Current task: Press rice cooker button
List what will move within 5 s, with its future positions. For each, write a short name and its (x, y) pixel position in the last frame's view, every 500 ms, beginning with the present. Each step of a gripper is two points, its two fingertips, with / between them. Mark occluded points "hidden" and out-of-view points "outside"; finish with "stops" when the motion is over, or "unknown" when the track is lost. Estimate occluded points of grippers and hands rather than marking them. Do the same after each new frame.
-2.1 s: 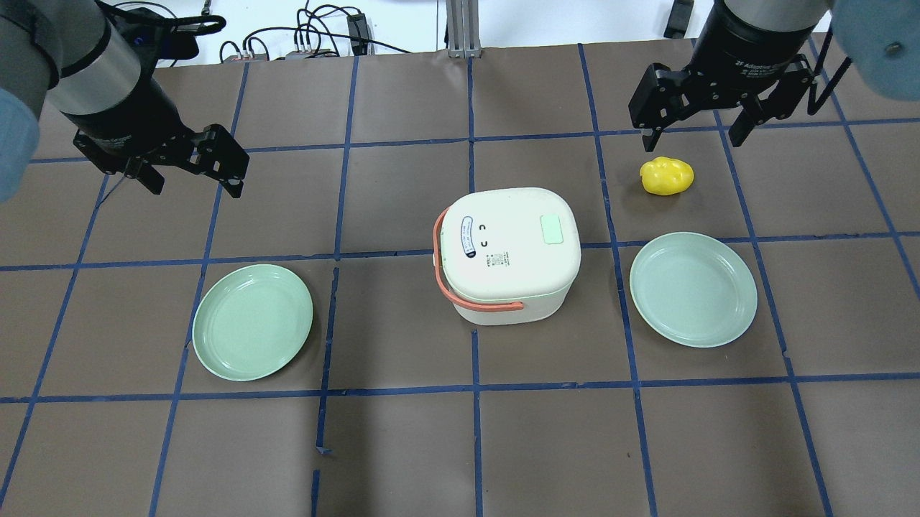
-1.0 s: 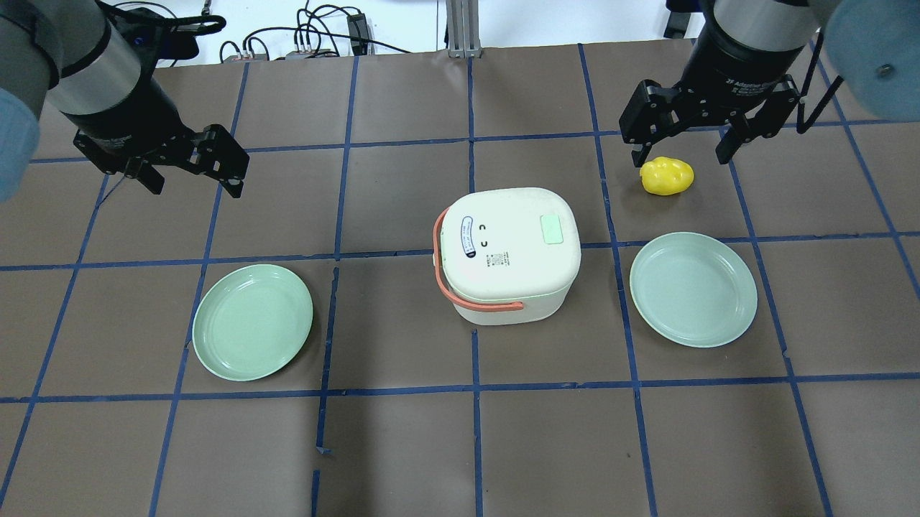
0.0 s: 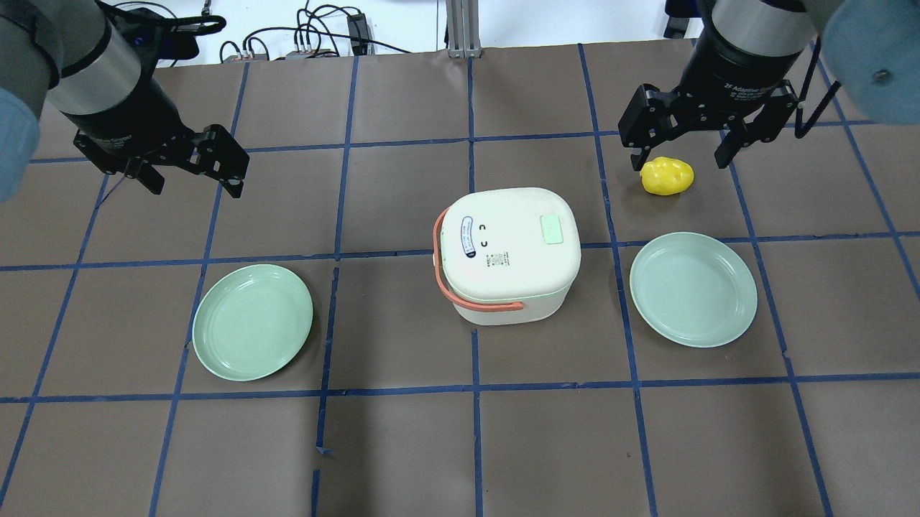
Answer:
robot's right gripper: (638, 164)/(716, 161) (639, 162)/(717, 160) (639, 160)/(717, 158) (638, 164)/(714, 162) (649, 176)/(666, 176) (593, 187)/(593, 187) (557, 199)/(557, 199) (555, 215)/(555, 215) (553, 225)/(554, 225) stops

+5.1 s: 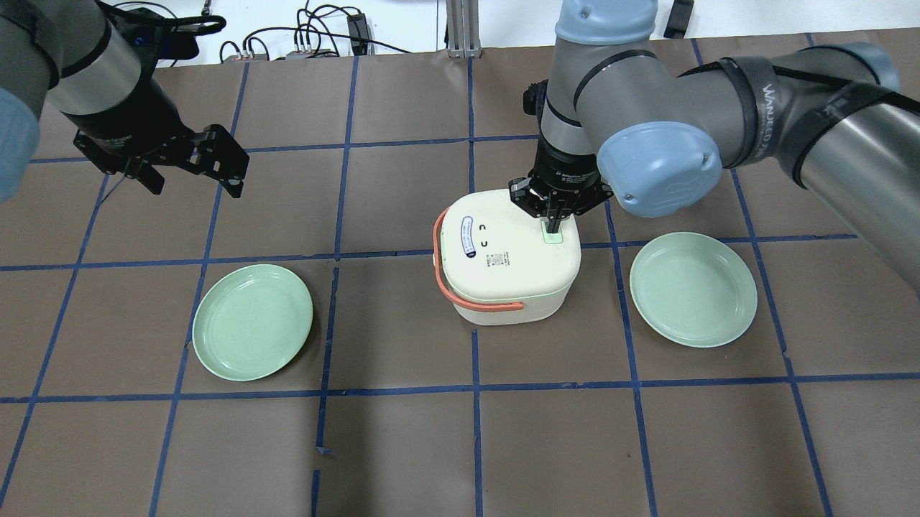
white rice cooker lid: (510, 243) (510, 243) (511, 244) (509, 238) (505, 229) (481, 219) (450, 211) stops
robot's right gripper: (552, 227)/(553, 227) (550, 226)/(551, 226) (551, 227)/(551, 227) (551, 225)/(552, 225) (555, 193)/(559, 193) (578, 155)/(605, 153) (647, 121)/(731, 114) (662, 129)/(745, 127) (658, 132)/(739, 132) (651, 141)/(733, 140) (652, 141)/(734, 140)

